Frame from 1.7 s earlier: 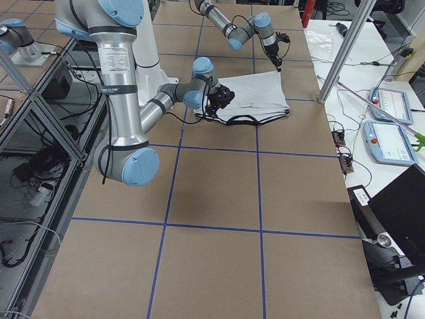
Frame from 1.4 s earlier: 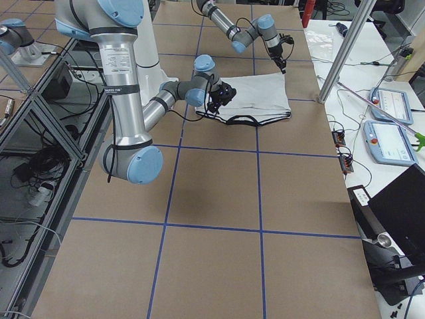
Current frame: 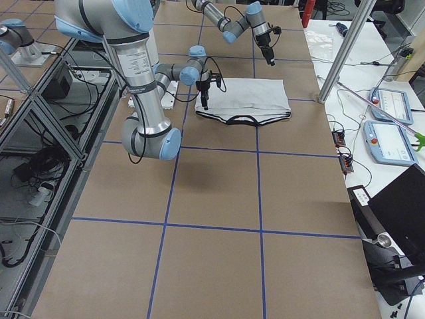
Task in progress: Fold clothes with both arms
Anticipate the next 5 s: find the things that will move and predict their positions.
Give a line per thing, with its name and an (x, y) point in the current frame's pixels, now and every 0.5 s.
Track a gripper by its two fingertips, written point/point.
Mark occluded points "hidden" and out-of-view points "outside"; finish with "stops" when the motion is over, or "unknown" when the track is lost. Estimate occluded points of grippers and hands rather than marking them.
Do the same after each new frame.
robot's right gripper: (207, 100)/(206, 110) (205, 111)/(205, 120) (199, 112)/(200, 122) (203, 102)/(200, 112) (211, 97)/(201, 106) (212, 99)/(202, 108) (208, 101)/(198, 109) (206, 104)/(196, 112) (205, 105)/(196, 113) (204, 108)/(198, 112) (202, 107)/(200, 108)

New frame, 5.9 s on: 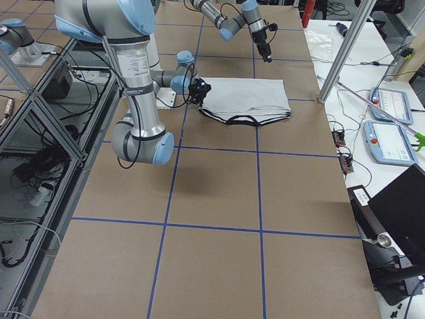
robot's left gripper: (266, 62)/(270, 62) (260, 60)/(264, 60) (258, 61)/(262, 61) (257, 61)/(261, 61) (257, 61)/(261, 61) (257, 61)/(261, 61) (257, 61)/(261, 61) (254, 60)/(258, 60) (227, 70)/(232, 70) (206, 77)/(211, 79) (197, 77)/(202, 80)
robot's right gripper: (202, 105)/(201, 106) (199, 104)/(198, 104) (201, 105)/(195, 109) (205, 104)/(193, 113) (205, 106)/(193, 114) (204, 107)/(193, 115) (200, 112)/(199, 113) (200, 108)/(199, 109) stops

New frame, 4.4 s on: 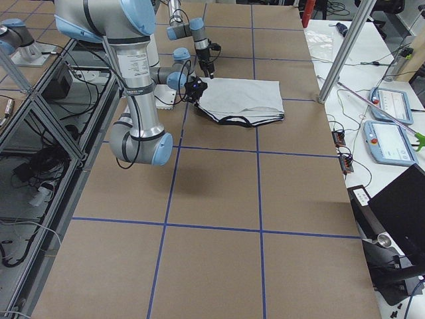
grey shirt with black trim: (240, 101) (240, 101) (239, 101) (238, 100) (237, 99) (234, 98) (231, 96) (237, 96) (240, 97) stops
robot's left gripper: (208, 77)/(213, 79) (198, 77)/(203, 79) (195, 77)/(199, 80) (196, 79)/(198, 80) (195, 75)/(195, 75) (185, 67)/(186, 67) (192, 59)/(192, 59) (213, 54)/(213, 54) (229, 59)/(229, 59) (239, 62)/(239, 62) (244, 64)/(244, 65)
robot's right gripper: (198, 105)/(197, 106) (198, 105)/(197, 106) (198, 105)/(197, 106) (199, 105)/(198, 106) (198, 104)/(197, 105) (190, 99)/(189, 100) (198, 93)/(197, 94) (217, 91)/(216, 92) (232, 92)/(231, 93) (245, 96)/(244, 97) (247, 99)/(246, 100)

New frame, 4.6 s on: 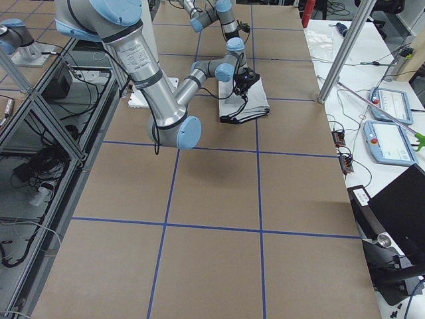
robot's left gripper: (240, 63)/(240, 63) (244, 64)/(244, 65) (245, 64)/(245, 64) (247, 64)/(247, 64) (253, 64)/(255, 65) (260, 58)/(262, 60) (264, 50)/(265, 52) (269, 27)/(268, 30) (269, 1)/(266, 4) outside outside
robot's right gripper: (246, 97)/(245, 97) (247, 99)/(246, 100) (250, 99)/(249, 99) (252, 101)/(251, 101) (263, 99)/(254, 106) (273, 102)/(263, 111) (271, 107)/(262, 118) (271, 132)/(267, 146) (270, 168)/(271, 188) (266, 176)/(267, 198) (265, 176)/(266, 198)

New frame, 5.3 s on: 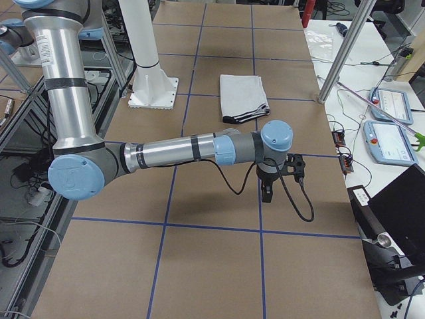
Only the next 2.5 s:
robot's left gripper: outside/(260, 0) outside/(257, 1) outside outside outside outside
robot's right gripper: (264, 177)/(265, 199) (261, 179)/(262, 201) (259, 183)/(258, 205) (254, 184)/(254, 206) (254, 184)/(254, 206) (253, 187)/(255, 209)

